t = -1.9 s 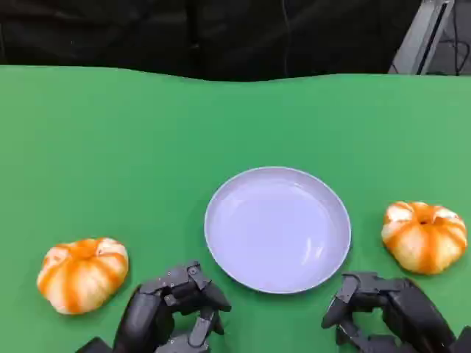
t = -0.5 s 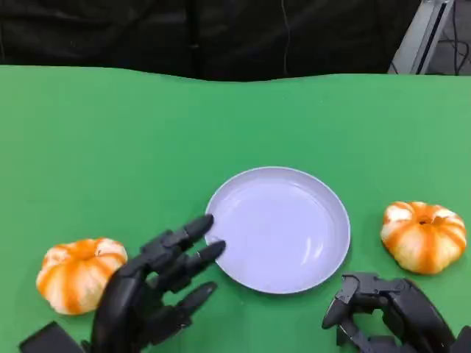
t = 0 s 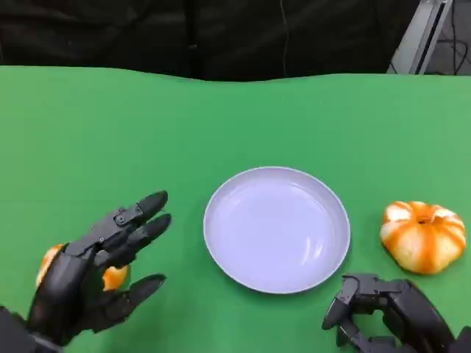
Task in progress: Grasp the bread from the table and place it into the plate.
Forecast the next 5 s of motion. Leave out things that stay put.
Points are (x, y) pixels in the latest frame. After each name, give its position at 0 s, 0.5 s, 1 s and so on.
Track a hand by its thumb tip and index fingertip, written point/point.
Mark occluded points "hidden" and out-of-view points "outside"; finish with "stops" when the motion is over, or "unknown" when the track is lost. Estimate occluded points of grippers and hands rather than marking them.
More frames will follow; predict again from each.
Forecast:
orange and white striped bread: (82, 276) (82, 276) (82, 276) (82, 276) (82, 275) (85, 270) (85, 269) (103, 258) (125, 244) (153, 230) (203, 214)
left robot hand: (165, 277)/(166, 193) (158, 291)/(154, 209) (137, 303)/(131, 225) (116, 305)/(107, 229) (103, 308)/(96, 239) (101, 303)/(98, 237) (101, 300)/(100, 240) (118, 291)/(116, 233) (140, 280)/(136, 224) (166, 268)/(162, 214) (212, 252)/(212, 198)

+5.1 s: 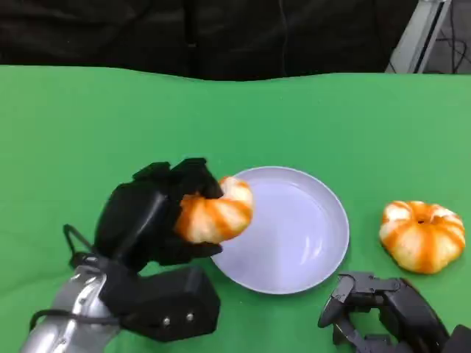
orange and white striped bread: (213, 210) (241, 215) (257, 214) (274, 217) (273, 225) (272, 238) (271, 252) (271, 260) stops
left robot hand: (222, 249)/(222, 195) (246, 252)/(250, 199) (257, 249)/(266, 199) (267, 247)/(284, 200) (264, 248)/(290, 204) (266, 231)/(291, 184) (270, 211)/(292, 157) (261, 198)/(282, 140) (235, 195)/(255, 136) (221, 217)/(242, 156) (194, 257)/(213, 191)
right robot hand: (336, 318)/(319, 326) (334, 319)/(316, 327) (331, 320)/(313, 328) (329, 321)/(311, 329) (327, 321)/(309, 328) (326, 321)/(309, 328) (326, 322)/(309, 329) (326, 322)/(309, 329) (327, 321)/(309, 329) (327, 321)/(310, 329) (331, 322)/(313, 329)

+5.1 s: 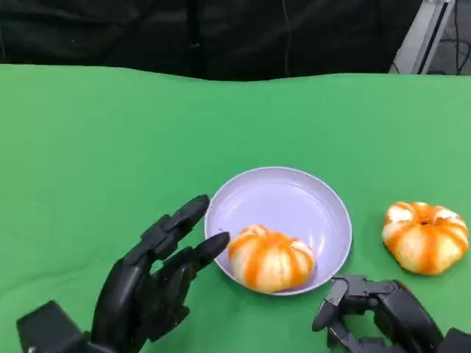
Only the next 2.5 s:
left robot hand: (188, 265)/(208, 198) (195, 276)/(207, 213) (201, 286)/(206, 228) (207, 297)/(225, 269) (210, 305)/(240, 306) (209, 308)/(231, 314)

